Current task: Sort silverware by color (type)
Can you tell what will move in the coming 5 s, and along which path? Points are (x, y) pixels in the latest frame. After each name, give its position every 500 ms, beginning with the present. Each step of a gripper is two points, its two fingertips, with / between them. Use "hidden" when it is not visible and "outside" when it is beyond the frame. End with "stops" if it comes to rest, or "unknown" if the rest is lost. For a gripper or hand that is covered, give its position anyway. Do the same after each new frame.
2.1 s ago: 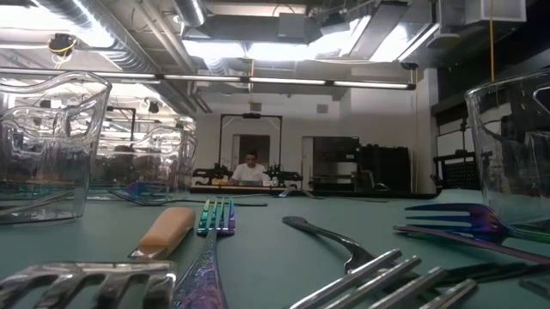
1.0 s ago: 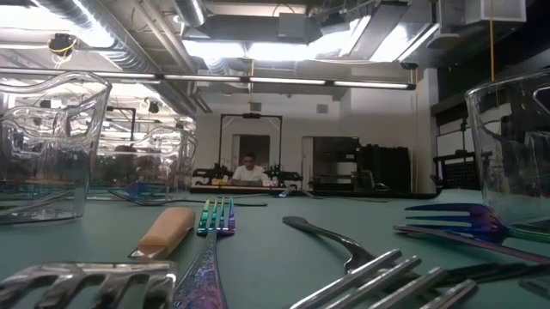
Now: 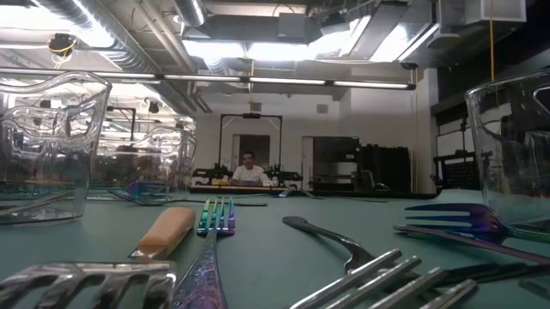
robot's right gripper: outside outside outside/(298, 8) (350, 28)/(346, 36) (360, 55)/(359, 61) (360, 56)/(359, 62) (368, 48)/(367, 55) (369, 42)/(368, 50) stops

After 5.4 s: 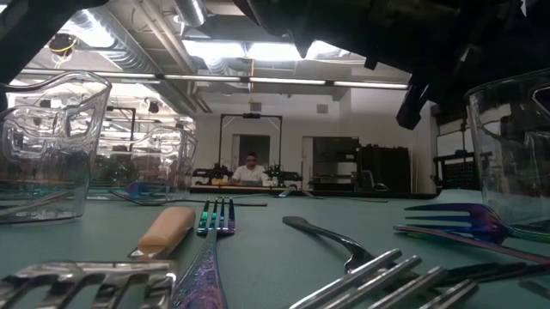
robot's left gripper: outside outside (526, 64)/(547, 49) (429, 47)/(439, 36) (324, 22)/(326, 10) (249, 89)/(249, 85) (237, 147)/(238, 147) (232, 179)/(233, 180) (226, 187)/(227, 188) (229, 197)/(229, 198) (219, 207)/(219, 208)

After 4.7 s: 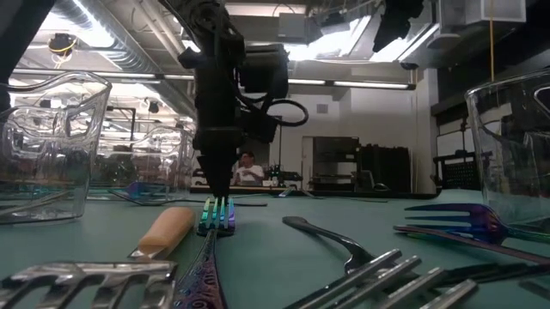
slim silver fork: (189, 202) (190, 202) (197, 198) (214, 190) (239, 178) (301, 153) (346, 126) (366, 97) (373, 77) (375, 58) (379, 43)
robot's left gripper: (220, 206)/(220, 208) (220, 207)/(220, 208) (223, 208)/(223, 208) (239, 200)/(239, 200) (277, 175)/(277, 175) (330, 146)/(331, 146) (368, 98)/(369, 98) (375, 64)/(376, 63) (370, 59)/(371, 58) (366, 27)/(367, 26) (366, 7)/(367, 6)
robot's right gripper: (376, 45)/(375, 53) (376, 45)/(374, 53) (376, 45)/(374, 53) (376, 45)/(374, 53) (376, 44)/(375, 52) (393, 17)/(394, 25) (406, 38)/(408, 45) (410, 61)/(413, 66) (398, 50)/(401, 57) (391, 41)/(393, 48) (380, 26)/(382, 34)

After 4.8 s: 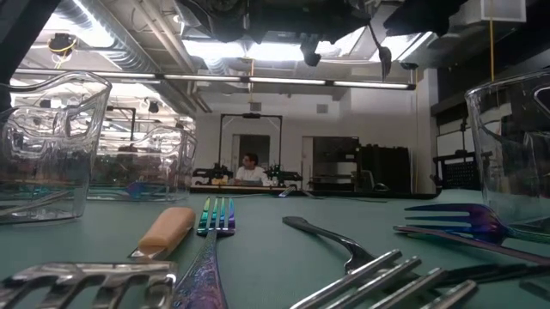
slim silver fork: (378, 45) (379, 40) (380, 35) (381, 33) (378, 39) (378, 39) (387, 34) (421, 32) (457, 28) (497, 26) (531, 47)
robot's left gripper: (367, 15)/(368, 14) (366, 6)/(366, 5) (368, 4)/(368, 3) (367, 5)/(368, 4) (366, 5)/(367, 5) (368, 4)/(369, 3) (370, 12)/(376, 2) (372, 59)/(380, 50) (366, 87)/(374, 80) (368, 88)/(376, 81) (371, 88)/(380, 81)
robot's right gripper: (383, 29)/(386, 37) (365, 31)/(368, 39) (359, 37)/(362, 44) (360, 39)/(361, 42) (361, 41)/(361, 41) (361, 41)/(361, 41) (368, 33)/(368, 33) (399, 33)/(399, 33) (428, 20)/(428, 20) outside outside

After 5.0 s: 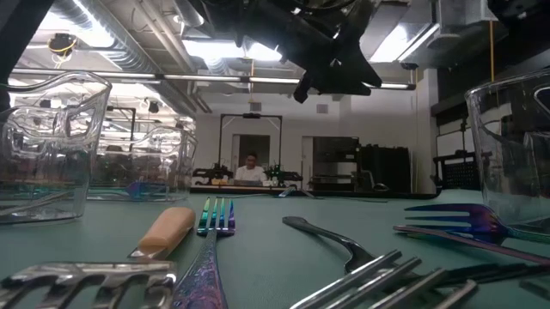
slim silver fork: (531, 47) (534, 97) (532, 131) (530, 150) (529, 156) (528, 161) (527, 164) stops
robot's left gripper: (371, 88)/(380, 81) (370, 92)/(379, 85) (373, 91)/(382, 84) (375, 90)/(385, 82) (376, 89)/(385, 82) (376, 89)/(385, 82) (377, 88)/(387, 80) (396, 24)/(402, 8) (341, 8)/outside (253, 19)/outside (188, 33)/(147, 10)
robot's right gripper: outside outside outside outside outside outside outside outside outside/(528, 5) outside outside

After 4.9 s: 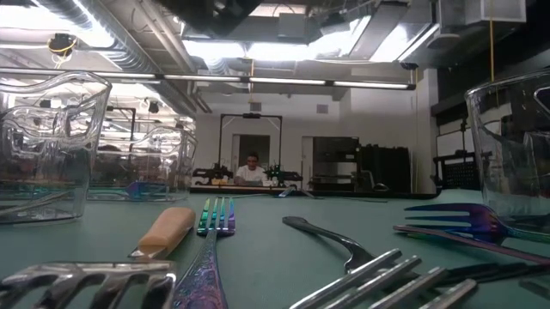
wooden-handled fork: (137, 256) (137, 256) (137, 256) (137, 256) (137, 256) (147, 259) (182, 263) (269, 214) (315, 116) (275, 21) hidden
iridescent fork with patterned handle: (208, 253) (208, 253) (208, 253) (208, 253) (208, 253) (208, 253) (208, 253) (215, 254) (222, 255) stops
silver fork with long tines: (378, 288) (378, 288) (378, 288) (378, 288) (378, 288) (378, 288) (376, 287) (364, 285) (352, 282) stops
robot's left gripper: (198, 22)/outside (199, 57)/(156, 48) (245, 33)/(199, 21) (269, 43)/(224, 31) (188, 187)/(137, 189) (181, 261)/(130, 267) (170, 263)/(143, 267) (178, 249)/(151, 253) (232, 143)/(212, 144) (254, 17)/(241, 8) outside

